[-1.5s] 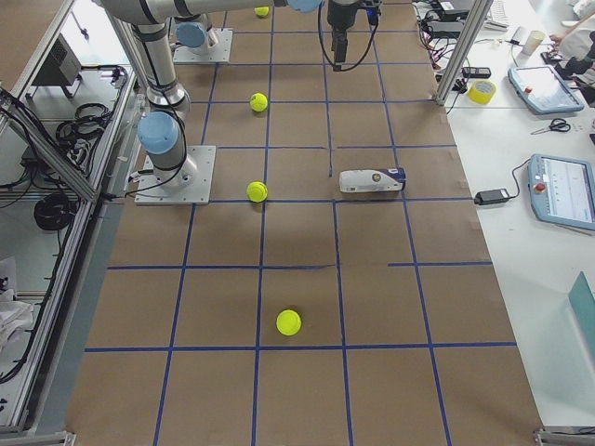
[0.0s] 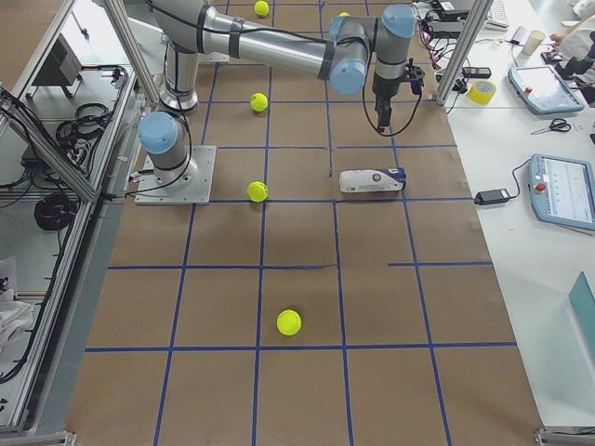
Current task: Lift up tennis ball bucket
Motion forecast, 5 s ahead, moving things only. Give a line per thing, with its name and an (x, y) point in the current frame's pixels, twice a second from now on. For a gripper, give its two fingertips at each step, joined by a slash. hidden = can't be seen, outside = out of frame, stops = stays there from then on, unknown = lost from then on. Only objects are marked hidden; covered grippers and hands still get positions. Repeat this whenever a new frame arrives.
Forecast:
white and blue tennis ball can: (372, 180) (372, 180) (372, 180) (372, 180) (372, 180) (373, 180) (374, 178) (376, 164) (374, 136) (363, 114) (351, 91)
left gripper: (383, 132)/(381, 121) (387, 154)/(385, 141) (391, 177)/(389, 162) (388, 187)/(386, 171) (381, 190)/(380, 173) (377, 191)/(376, 174) (380, 188)/(379, 173) (383, 174)/(380, 160) (382, 145)/(376, 131) (373, 118)/(362, 107) (363, 90)/(348, 82)

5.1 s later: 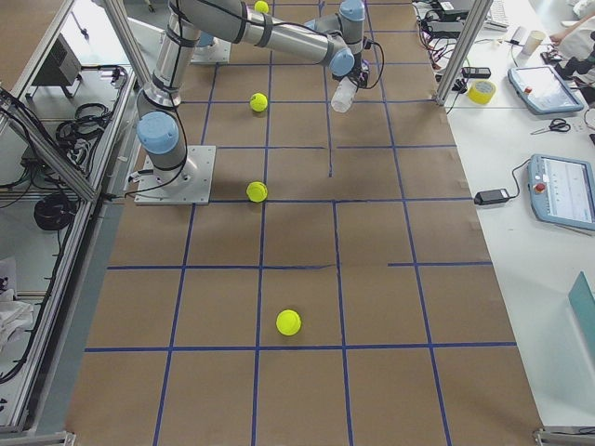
white and blue tennis ball can: (350, 87) (340, 84) (332, 81) stops
left gripper: (362, 85)/(346, 78) (352, 81)/(333, 77) (343, 76)/(322, 76) (345, 73)/(322, 74) (347, 70)/(323, 72) (362, 67)/(339, 63) (376, 72)/(353, 66) (380, 78)/(360, 67) (362, 76)/(348, 64) (344, 74)/(336, 63) (339, 75)/(334, 64)

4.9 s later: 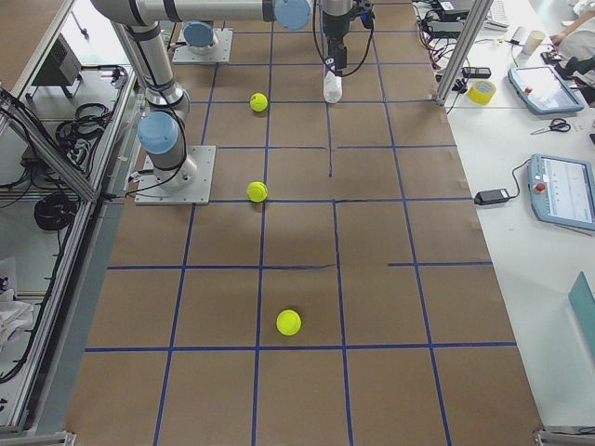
white and blue tennis ball can: (332, 81) (332, 81) (333, 80) (341, 68) (349, 56) (358, 43) (366, 35) (367, 43) (362, 52) (360, 54) (359, 57)
right gripper: (335, 56)/(334, 49) (334, 60)/(333, 54) (334, 62)/(333, 57) (344, 51)/(342, 45) (354, 40)/(352, 34) (362, 29)/(360, 23) (367, 23)/(366, 16) (368, 30)/(367, 22) (364, 37)/(363, 29) stops

